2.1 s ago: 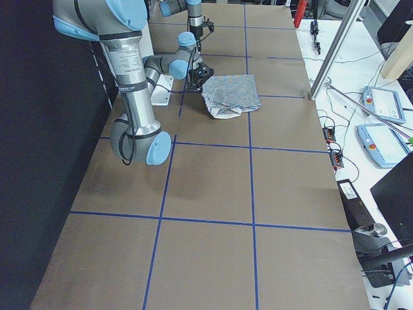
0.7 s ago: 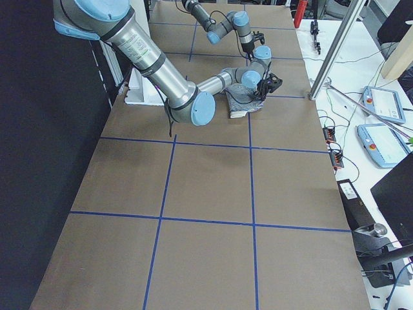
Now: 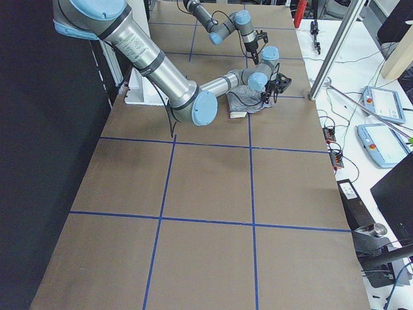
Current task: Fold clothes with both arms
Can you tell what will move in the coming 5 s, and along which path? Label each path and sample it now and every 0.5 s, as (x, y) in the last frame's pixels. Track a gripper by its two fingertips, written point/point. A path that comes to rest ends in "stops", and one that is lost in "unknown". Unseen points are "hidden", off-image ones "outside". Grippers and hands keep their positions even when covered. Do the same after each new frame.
robot's left gripper: (258, 67)/(259, 71) (250, 76)/(250, 76) (250, 83)/(250, 83) (260, 82)/(260, 82) (268, 75)/(268, 75) (274, 60)/(274, 60) (274, 37)/(274, 38) (275, 8)/(273, 11) outside outside outside
robot's right gripper: (274, 95)/(267, 103) (267, 86)/(259, 97) (257, 97)/(255, 99) (260, 103)/(260, 103) (268, 106)/(268, 106) (282, 117)/(282, 117) (288, 147)/(286, 154) (280, 175)/(282, 195) (257, 190)/(260, 212) (239, 193)/(240, 215) (218, 194)/(217, 217)

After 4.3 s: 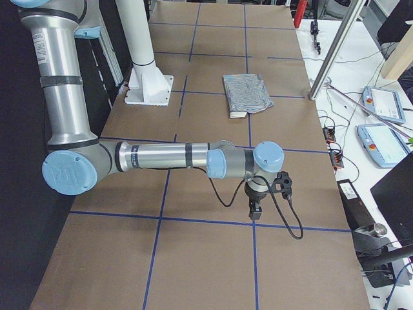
robot's left gripper: outside outside outside outside/(232, 1) stops
robot's right gripper: (249, 193)/(251, 215) (226, 193)/(225, 215) (215, 195)/(213, 218) (216, 194)/(215, 217) (216, 194)/(215, 217) (217, 193)/(216, 216) stops

